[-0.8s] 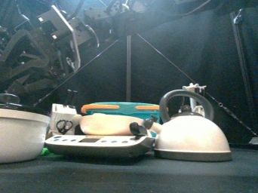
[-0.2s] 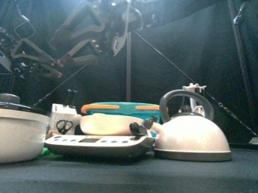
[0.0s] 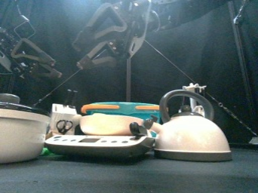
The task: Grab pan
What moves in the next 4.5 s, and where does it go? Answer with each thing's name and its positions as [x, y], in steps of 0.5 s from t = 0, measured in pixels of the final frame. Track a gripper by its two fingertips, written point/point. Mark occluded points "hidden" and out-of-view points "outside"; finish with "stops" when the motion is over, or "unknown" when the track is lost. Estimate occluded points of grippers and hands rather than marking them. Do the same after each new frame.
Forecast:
cream frying pan: [112, 125] [112, 125] [112, 125] [112, 125] [112, 125] [112, 125] [112, 125] [113, 125] [119, 125] [118, 125]
cream kettle with gray handle: [191, 130] [191, 130] [191, 130] [191, 130] [191, 130] [191, 130] [191, 130] [191, 130] [200, 130] [202, 130]
black-handled utensil: [139, 130] [139, 130] [139, 130] [139, 130] [139, 130] [139, 130] [139, 130] [139, 130] [158, 148] [172, 156]
pale yellow toy food: [99, 118] [99, 118] [99, 118] [99, 118] [99, 118] [99, 118] [99, 118] [99, 118] [111, 115] [112, 114]
right gripper: [75, 47]/[79, 65] [111, 78]/[114, 93] [126, 97]/[129, 106] [130, 99]/[133, 107] [132, 103]/[137, 110] [132, 111]/[138, 116] [131, 119]/[139, 122] [130, 123]/[140, 127] [130, 120]/[137, 122] [128, 119]/[133, 120]

